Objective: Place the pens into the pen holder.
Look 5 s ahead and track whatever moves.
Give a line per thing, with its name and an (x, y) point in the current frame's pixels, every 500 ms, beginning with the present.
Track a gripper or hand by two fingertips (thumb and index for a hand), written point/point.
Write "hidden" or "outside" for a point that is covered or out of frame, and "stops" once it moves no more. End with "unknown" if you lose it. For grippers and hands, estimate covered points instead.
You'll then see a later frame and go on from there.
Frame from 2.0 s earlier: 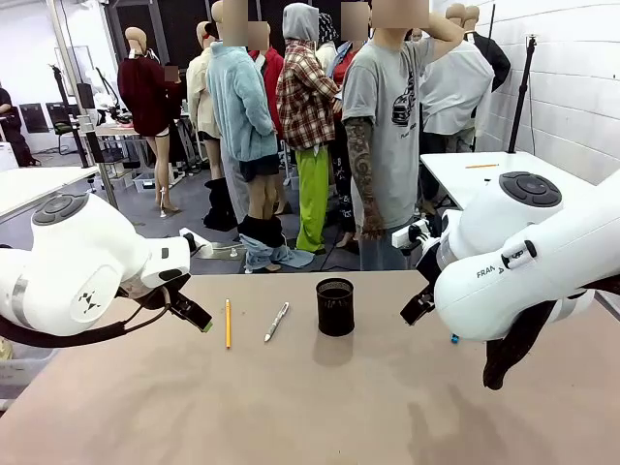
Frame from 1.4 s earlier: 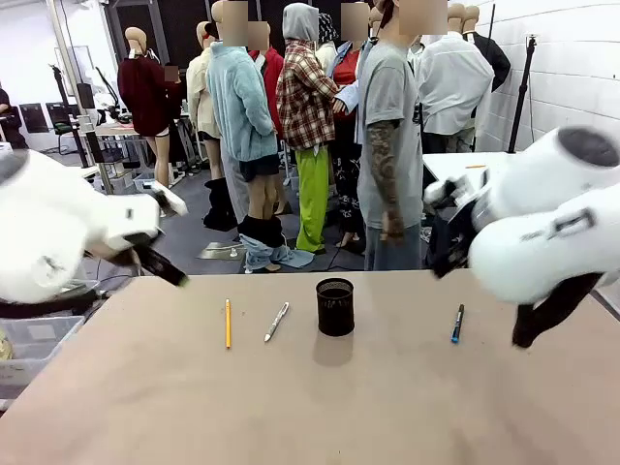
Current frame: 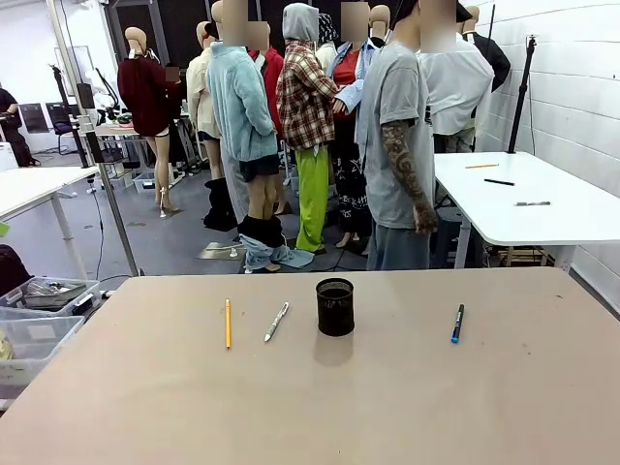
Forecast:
grey pen: (533, 203) (533, 203) (533, 203) (533, 203) hidden hidden (467, 142) hidden hidden hidden (482, 144)
hand on the left: (435, 228)/(430, 233) (486, 196)/(485, 201) (516, 203)/(523, 204) (517, 198)/(525, 199) (509, 181)/(517, 184) (485, 158)/(491, 163) (467, 143)/(471, 150) (473, 147)/(479, 155) (489, 160)/(497, 168) (489, 174)/(497, 180) (479, 142)/(482, 148)
hand on the right: outside outside outside outside outside outside (455, 138)/(462, 146) (456, 138)/(463, 146) (458, 138)/(464, 145) (445, 144)/(451, 153) outside
robot's right gripper: outside outside outside/(590, 180) (540, 216)/(500, 226) (537, 240)/(495, 249) (510, 261)/(471, 265) (478, 300)/(440, 297) (475, 327)/(436, 323) (481, 330)/(447, 328) (469, 329)/(456, 329) (466, 316)/(461, 317)

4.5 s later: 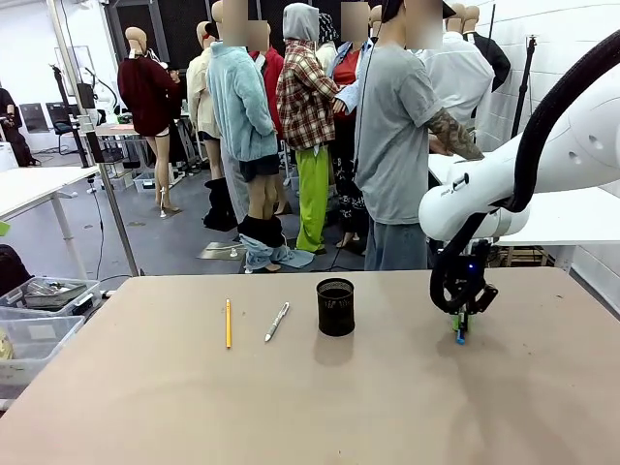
black pen with blue end: (461, 325) (463, 313) (449, 277) (417, 246) (372, 233) (340, 234) (329, 240) (329, 253) (329, 274) (329, 298) (329, 303)
hand on the left: (489, 174)/(497, 180) (479, 142)/(482, 148) outside outside outside outside outside (473, 161)/(481, 162) outside outside outside
robot's right gripper: (469, 329)/(456, 329) (466, 316)/(461, 317) (454, 274)/(452, 276) (426, 250)/(425, 252) (363, 227)/(364, 230) (340, 237)/(341, 239) (325, 246)/(327, 248) (327, 259)/(330, 260) (326, 274)/(328, 276) (323, 279)/(327, 281) (340, 268)/(349, 275)

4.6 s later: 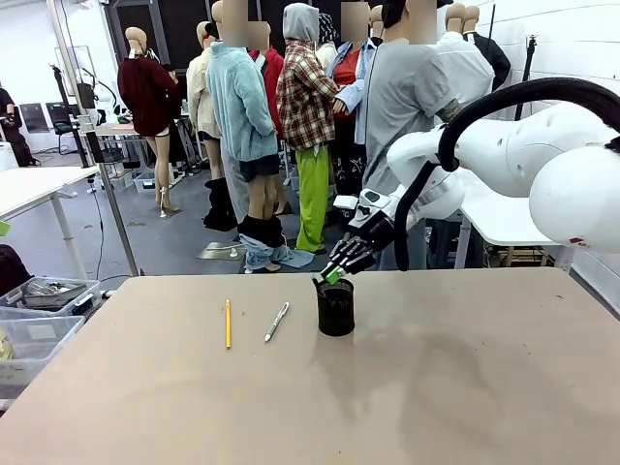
orange pencil: hidden hidden hidden hidden (483, 140) (473, 139) (444, 138) (399, 145) (355, 152) (348, 158) (340, 180)
black pen with pink end: hidden hidden hidden hidden (482, 144) (473, 140) (444, 140) (400, 145) (356, 151) (350, 157) (341, 181)
hand on the left: outside outside outside outside (485, 138)/(489, 149) (476, 134)/(479, 144) (449, 134)/(452, 145) (405, 143)/(408, 153) (360, 151)/(364, 161) (357, 153)/(358, 168) (350, 176)/(361, 187)
hand on the right: outside outside outside outside (471, 140)/(476, 152) (462, 149)/(461, 161) (447, 157)/(439, 168) (414, 164)/(404, 175) (381, 171)/(370, 182) (380, 176)/(368, 185) (377, 191)/(369, 206)
robot's left gripper: (2, 230)/outside (2, 230)/outside (2, 230)/outside (2, 230)/outside (2, 230)/outside (2, 230)/outside (58, 235)/(17, 222) (168, 271)/(126, 266) (183, 281)/(140, 281) (209, 295)/(167, 298) (240, 310)/(201, 317)
robot's right gripper: (324, 277)/(329, 281) (350, 266)/(359, 274) (413, 255)/(413, 264) (482, 256)/(473, 264) (572, 275)/(549, 278) (607, 290)/(579, 289) (602, 287)/(575, 287) stops

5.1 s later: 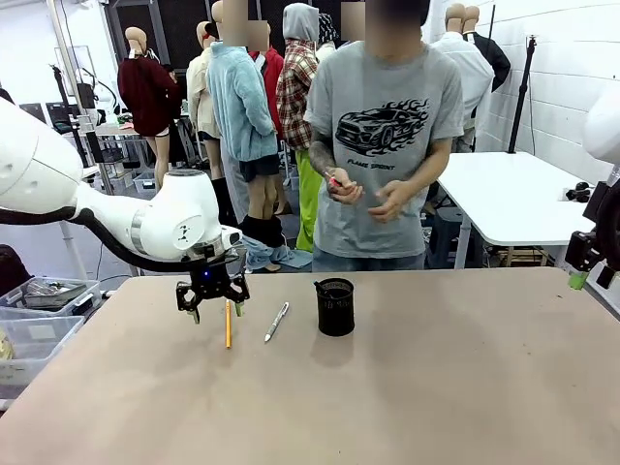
long yellow pencil: (228, 324) (228, 324) (228, 324) (224, 323) (219, 323) (219, 328) (220, 330) (219, 331) (218, 331) (222, 314) (231, 281)
orange pencil: (338, 185) (298, 190) (276, 195) (273, 191) (285, 187) (308, 192) (315, 209) (319, 243) (331, 276) (330, 284) (327, 293)
black pen with pink end: (339, 187) (299, 187) (277, 189) (276, 191) (286, 189) (309, 191) (314, 202) (315, 228) (332, 271) (340, 296) (342, 298)
hand on the left: (349, 181)/(361, 191) (307, 180)/(322, 196) (285, 181)/(300, 199) (283, 182)/(296, 201) (288, 181)/(302, 197) (306, 180)/(322, 199) (312, 188)/(325, 213) (319, 217)/(323, 243) (336, 255)/(331, 277) (331, 253)/(315, 271) (304, 237)/(286, 252)
hand on the right: (376, 195)/(369, 211) (315, 186)/(305, 204) (284, 184)/(274, 202) (282, 184)/(271, 203) (292, 183)/(280, 203) (313, 187)/(307, 209) (377, 228)/(379, 244) (428, 266)/(435, 273) (430, 265)/(436, 273) (430, 265)/(436, 273) (409, 264)/(415, 272)
robot's left gripper: (239, 314)/(200, 320) (240, 325)/(201, 331) (237, 329)/(207, 334) (229, 332)/(218, 333) (222, 339)/(222, 339) (224, 337)/(214, 337) (234, 335)/(207, 337) (232, 335)/(214, 337) (219, 337)/(216, 337) (219, 320)/(216, 320) (230, 288)/(229, 288)

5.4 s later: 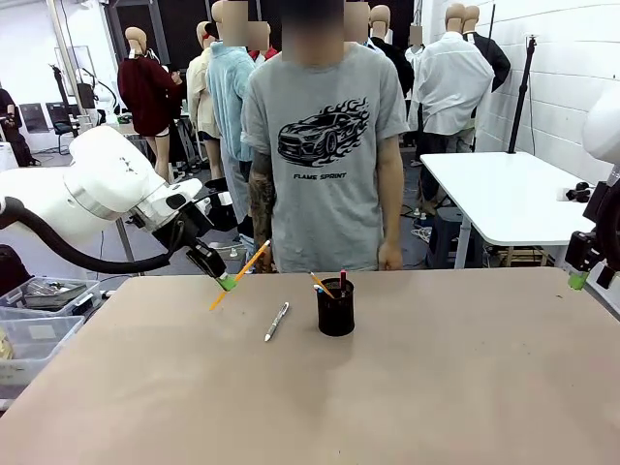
long yellow pencil: (240, 275) (269, 248) (300, 234) (328, 239) (333, 252) (338, 266) (342, 274) (345, 281) (349, 289) stops
hand on the left: (270, 267)/(264, 276) (268, 269)/(261, 277) (268, 269)/(261, 278) (272, 268)/(265, 277) (280, 268)/(274, 277) (289, 268)/(283, 277) stops
hand on the right: (382, 267)/(387, 275) (374, 267)/(380, 275) (373, 267)/(380, 274) (382, 266)/(389, 272) (390, 266)/(396, 273) (398, 266)/(403, 274) stops
robot's left gripper: (233, 286)/(232, 286) (264, 253)/(265, 252) (299, 247)/(300, 247) (327, 254)/(327, 253) (337, 265)/(338, 264) (336, 279)/(337, 278) (336, 278)/(340, 273) (316, 249)/(320, 242) (251, 242)/(252, 237) (223, 263)/(215, 260) (233, 296)/(220, 294)

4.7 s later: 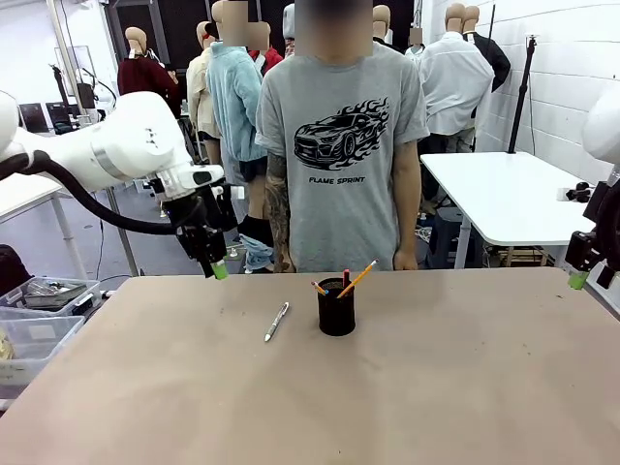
white pen with grey grip: (276, 322) (276, 322) (276, 322) (277, 322) (277, 322) (278, 322) (275, 319) (264, 272) (288, 238) (311, 239) (327, 243)
robot's left gripper: (223, 277)/(212, 275) (247, 300)/(231, 298) (271, 312)/(252, 307) (281, 318)/(263, 310) (287, 328)/(270, 318) (282, 325)/(275, 321) (278, 322)/(275, 320) (266, 279)/(264, 278) (290, 240)/(289, 239) (316, 226)/(316, 224) (330, 249)/(331, 247)

